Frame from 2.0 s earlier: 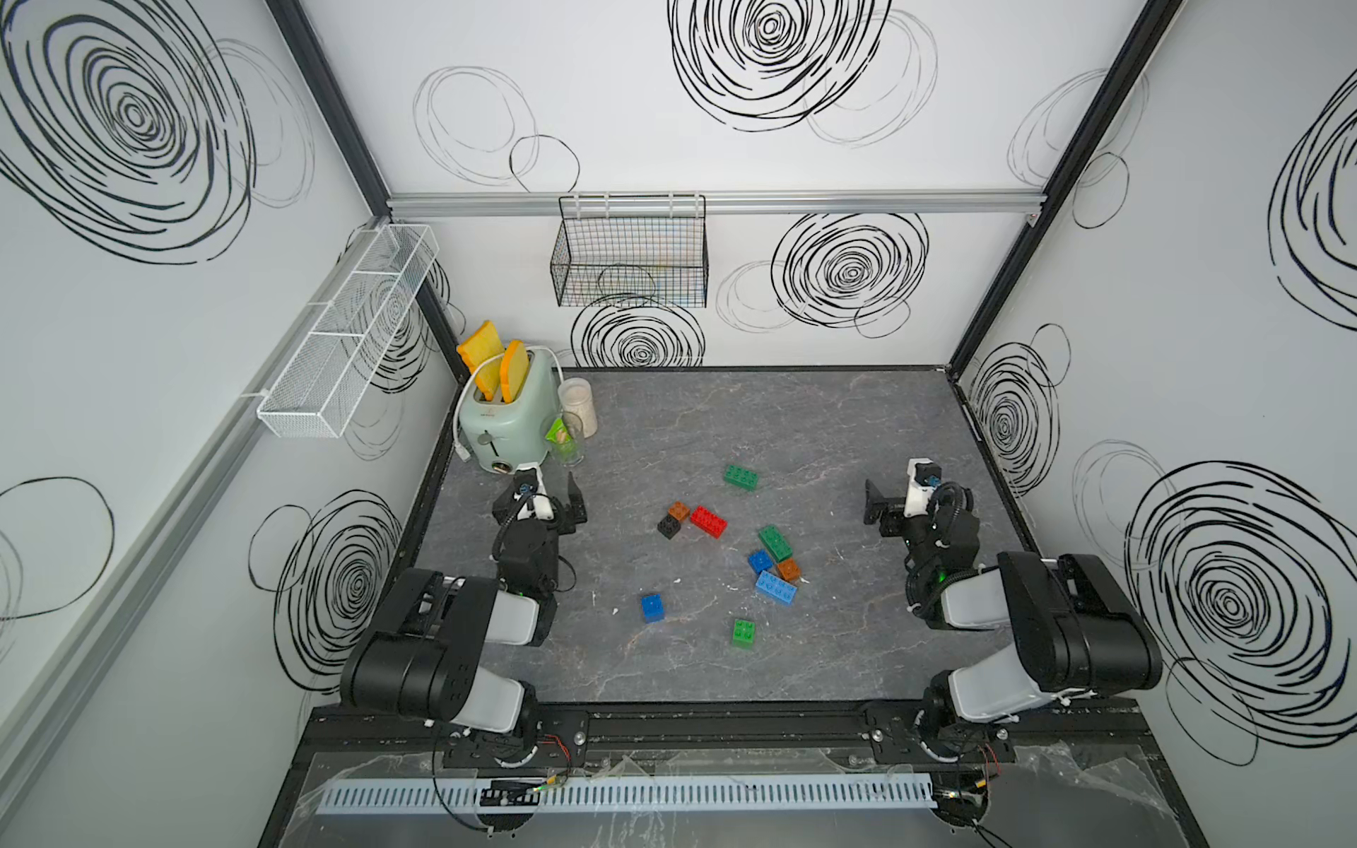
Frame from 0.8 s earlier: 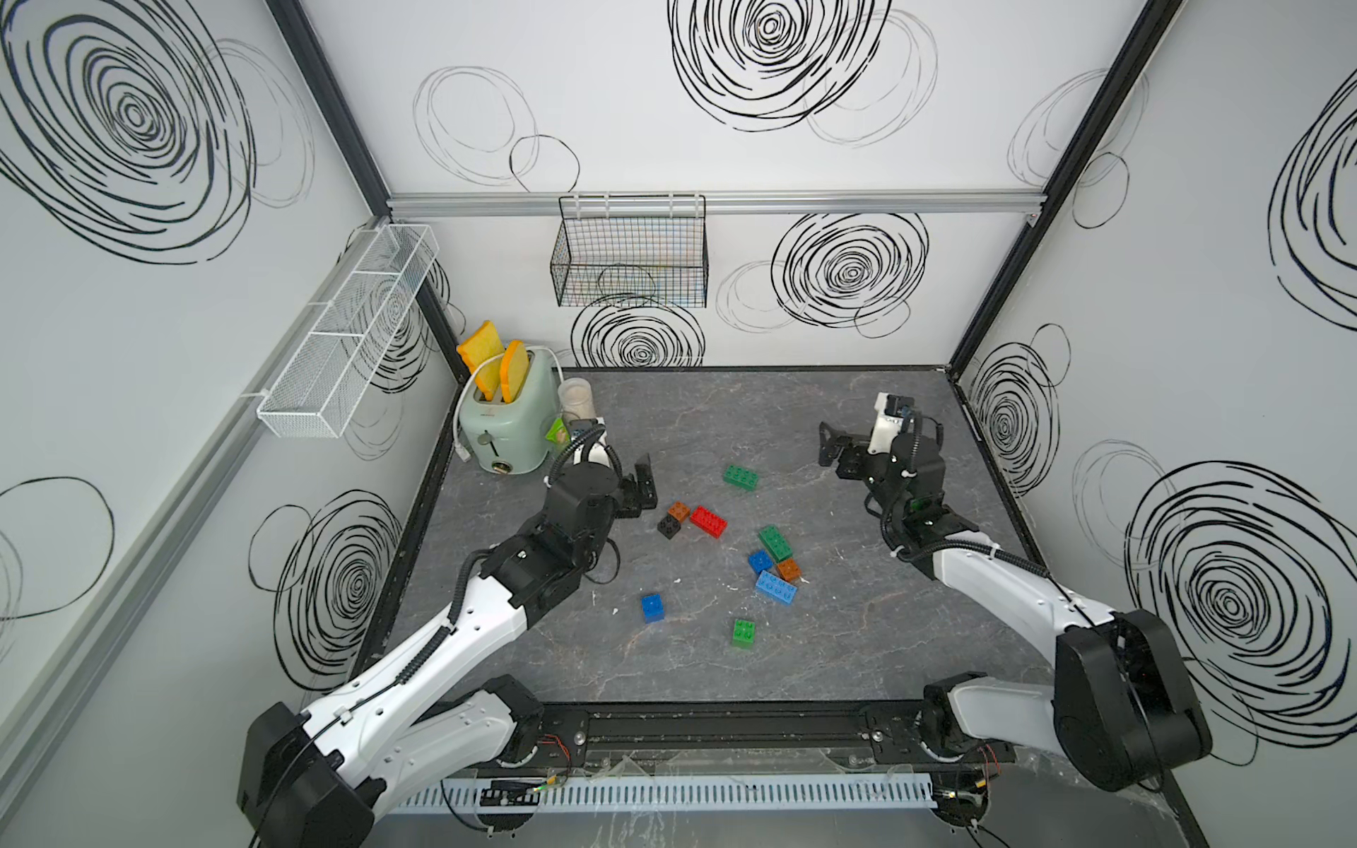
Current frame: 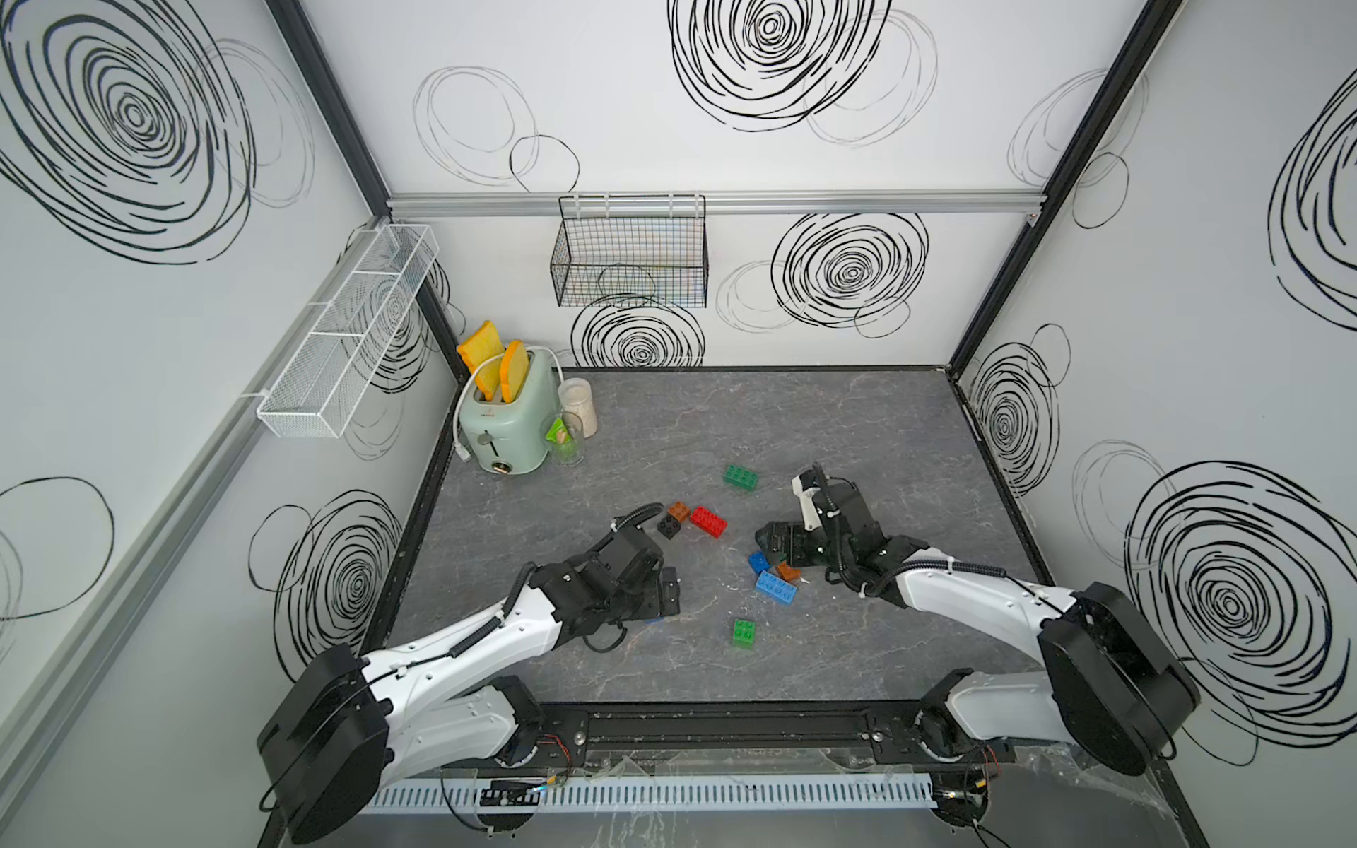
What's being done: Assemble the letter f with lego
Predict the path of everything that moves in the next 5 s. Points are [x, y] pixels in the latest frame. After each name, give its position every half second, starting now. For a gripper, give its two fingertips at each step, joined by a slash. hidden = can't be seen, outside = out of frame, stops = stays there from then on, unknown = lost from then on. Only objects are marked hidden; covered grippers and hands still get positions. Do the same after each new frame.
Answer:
small blue square brick: [653, 606] hidden hidden hidden hidden [704, 570] stops
left gripper: [670, 577]/[672, 611] [667, 586]/[669, 615] [664, 596]/[666, 620] [689, 580]/[691, 603] [716, 563]/[718, 584] [727, 544]/[730, 571] [686, 530]/[690, 566] [645, 521]/[650, 561] stops
right gripper: [765, 560]/[761, 530] [768, 575]/[767, 545] [771, 591]/[773, 561] [775, 589]/[776, 559] [778, 591]/[778, 559] [774, 596]/[772, 565] [758, 599]/[757, 569] [742, 591]/[745, 561] [738, 591]/[742, 562] [736, 613]/[740, 582] [727, 621]/[736, 594]

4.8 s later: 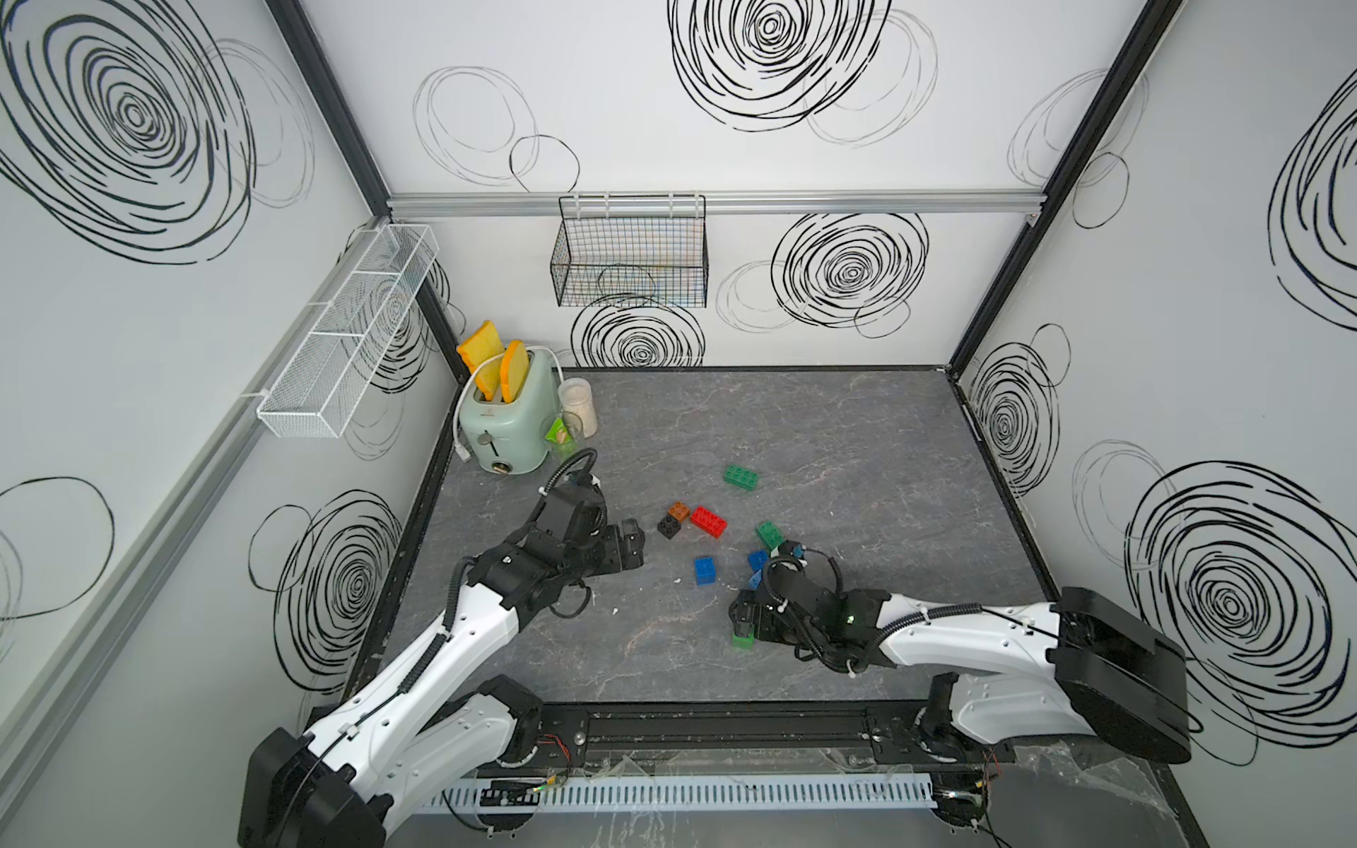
right gripper: [734, 630]/[738, 598] [748, 598]/[755, 571] [755, 594]/[757, 566] [741, 603]/[744, 575] [726, 606]/[732, 578] [735, 588]/[738, 562] [746, 586]/[743, 557] [745, 582]/[743, 548] [749, 588]/[745, 554] [757, 593]/[750, 563] [746, 597]/[739, 566]

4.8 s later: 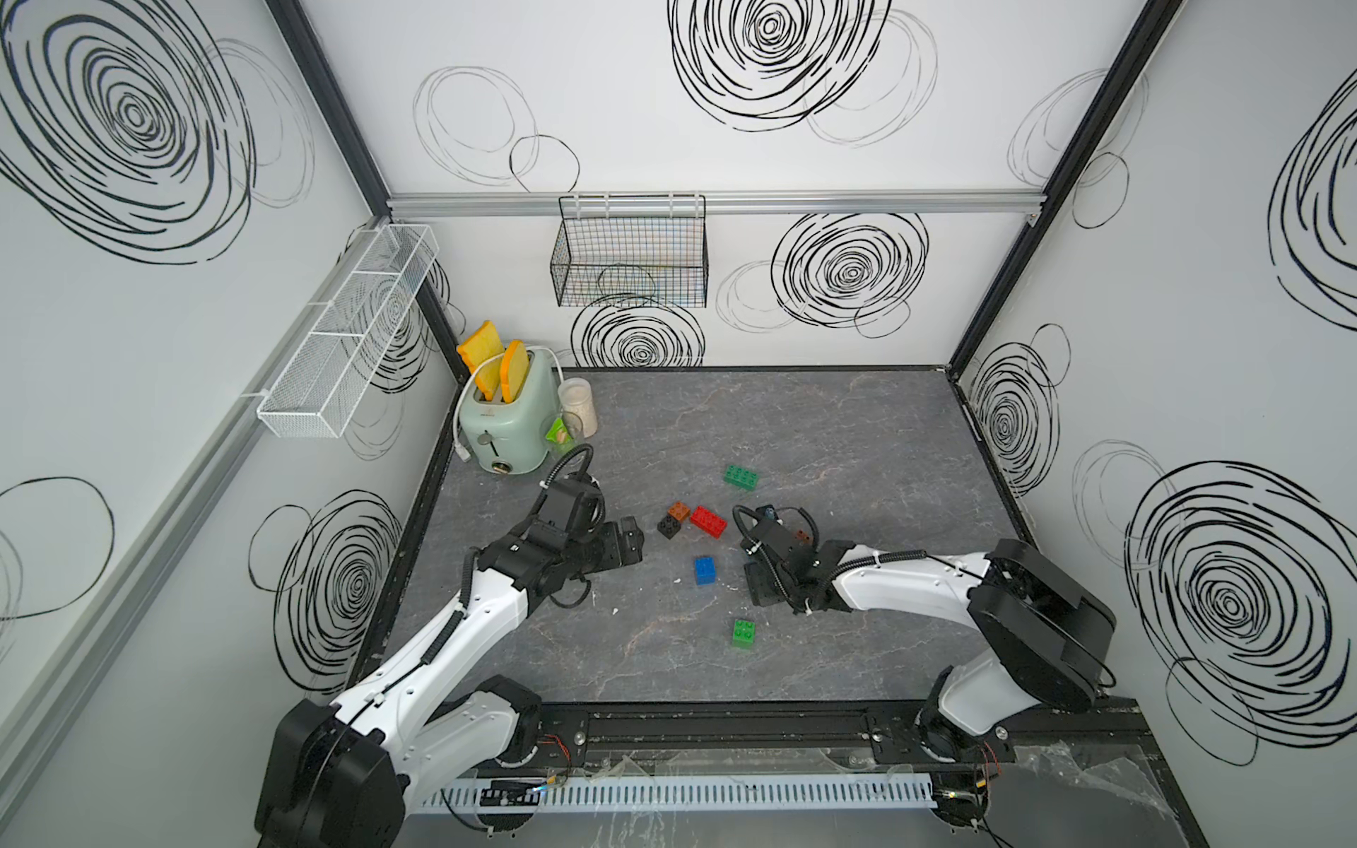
left gripper: [634, 519]/[642, 560] [640, 519]/[651, 558] [617, 517]/[636, 547] [611, 513]/[632, 543] stops
right gripper: [755, 604]/[749, 572] [734, 587]/[725, 558] [698, 600]/[687, 570] [687, 591]/[681, 562] [691, 587]/[685, 558] [687, 587]/[683, 558] [683, 587]/[681, 558] [685, 591]/[682, 559] stops

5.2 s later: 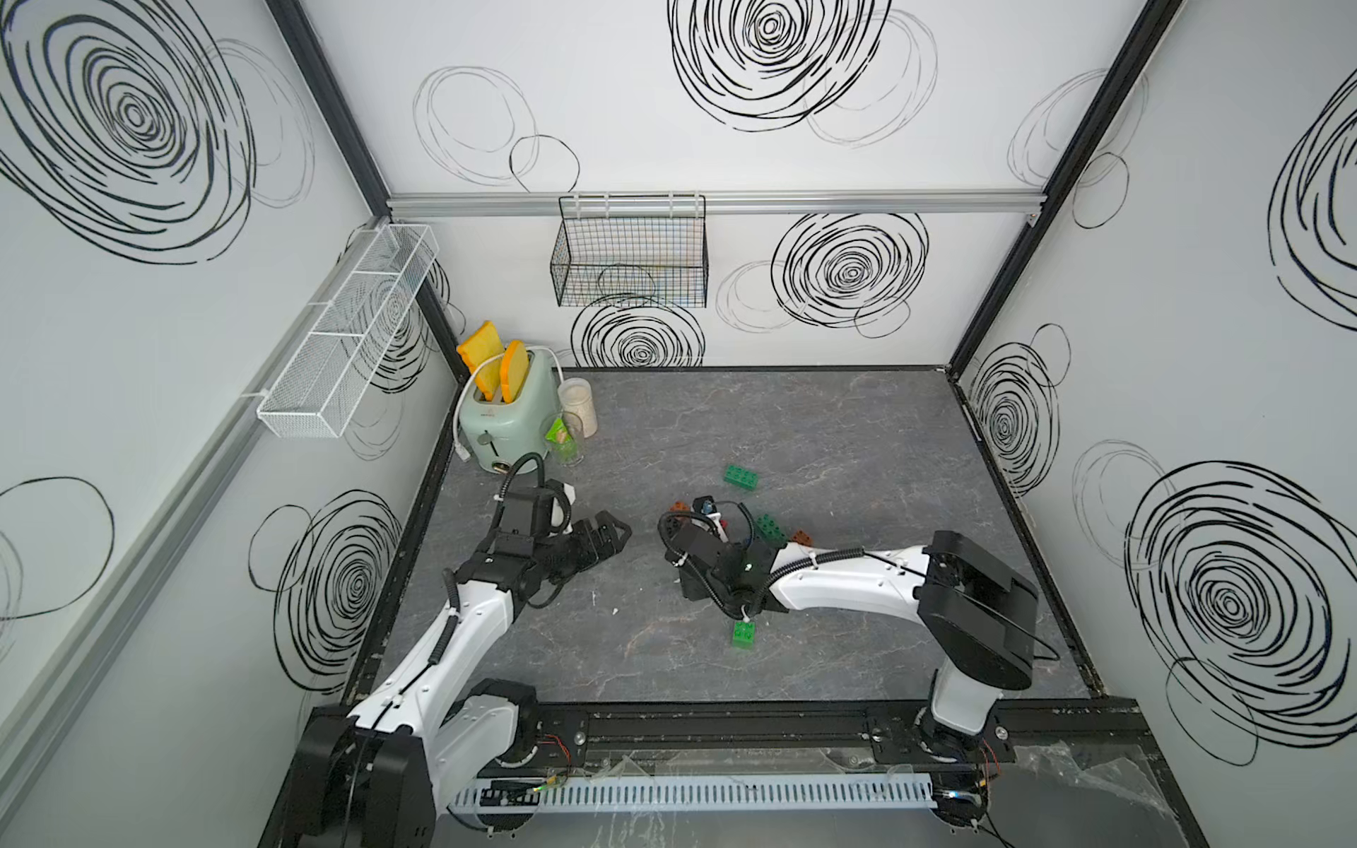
left gripper: [606, 511]/[628, 541] [606, 511]/[628, 541] [606, 511]/[628, 541] [604, 511]/[628, 541] [604, 511]/[628, 541] [604, 511]/[628, 541] [604, 511]/[628, 541] [637, 528]/[659, 557] [698, 560]/[717, 587] [717, 542]/[738, 569] [727, 533]/[751, 560]
right gripper: [687, 598]/[683, 566] [688, 598]/[683, 566] [689, 598]/[682, 566] [688, 593]/[682, 561] [696, 574]/[692, 544] [699, 572]/[694, 541] [702, 569]/[696, 538] [734, 564]/[732, 531] [791, 556]/[795, 522] stops

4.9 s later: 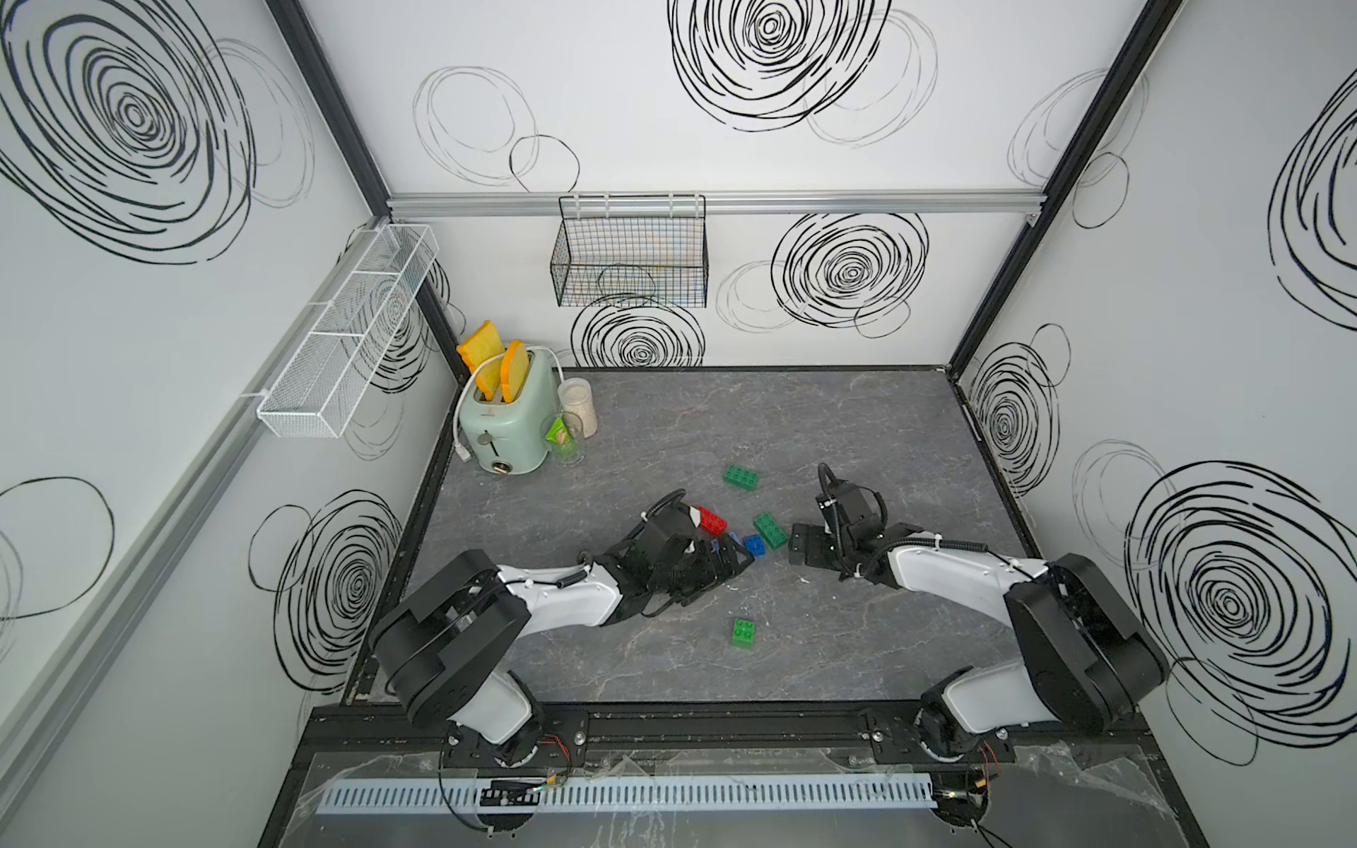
left gripper: [727, 534]/[751, 562] [727, 526]/[751, 551] [723, 522]/[744, 547] [684, 507]/[702, 536] [663, 511]/[678, 539] [653, 513]/[670, 541] [651, 514]/[667, 544] [650, 517]/[666, 546] [648, 522]/[667, 548] [636, 522]/[664, 545] [634, 522]/[662, 545]
right gripper: [793, 562]/[795, 530] [797, 553]/[795, 522] [795, 555]/[795, 524] [795, 554]/[795, 522] [793, 553]/[792, 527] [793, 553]/[791, 528] [793, 553]/[791, 528] [777, 556]/[773, 530] [739, 562]/[730, 534] [717, 568]/[708, 541] [716, 565]/[706, 538]

